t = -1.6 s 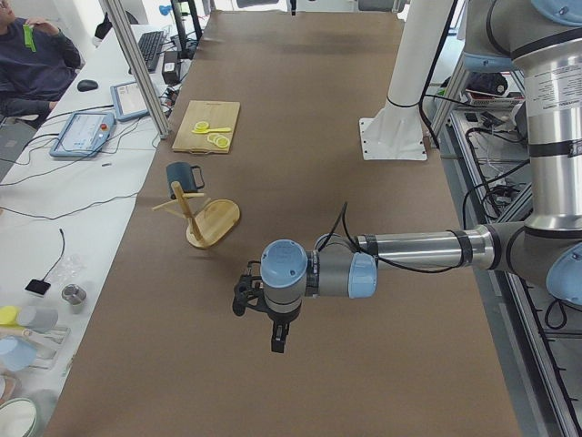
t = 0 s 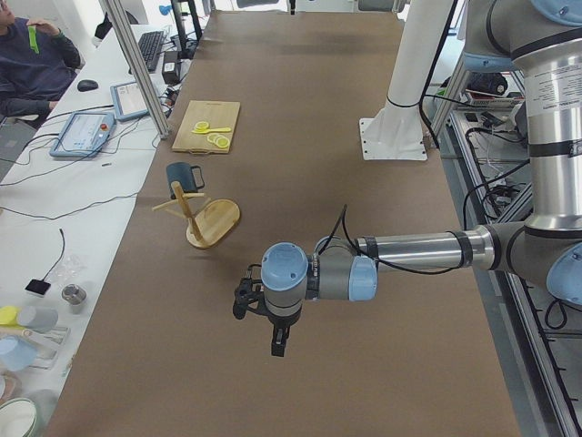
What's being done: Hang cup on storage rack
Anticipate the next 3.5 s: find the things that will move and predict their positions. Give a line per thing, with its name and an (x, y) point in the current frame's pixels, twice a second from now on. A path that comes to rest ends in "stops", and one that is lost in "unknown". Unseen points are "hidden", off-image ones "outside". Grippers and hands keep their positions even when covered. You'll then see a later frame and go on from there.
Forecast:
green strip: (33, 38) (30, 39) (27, 40) (24, 41) (23, 36) (22, 31) (25, 35) (30, 44)

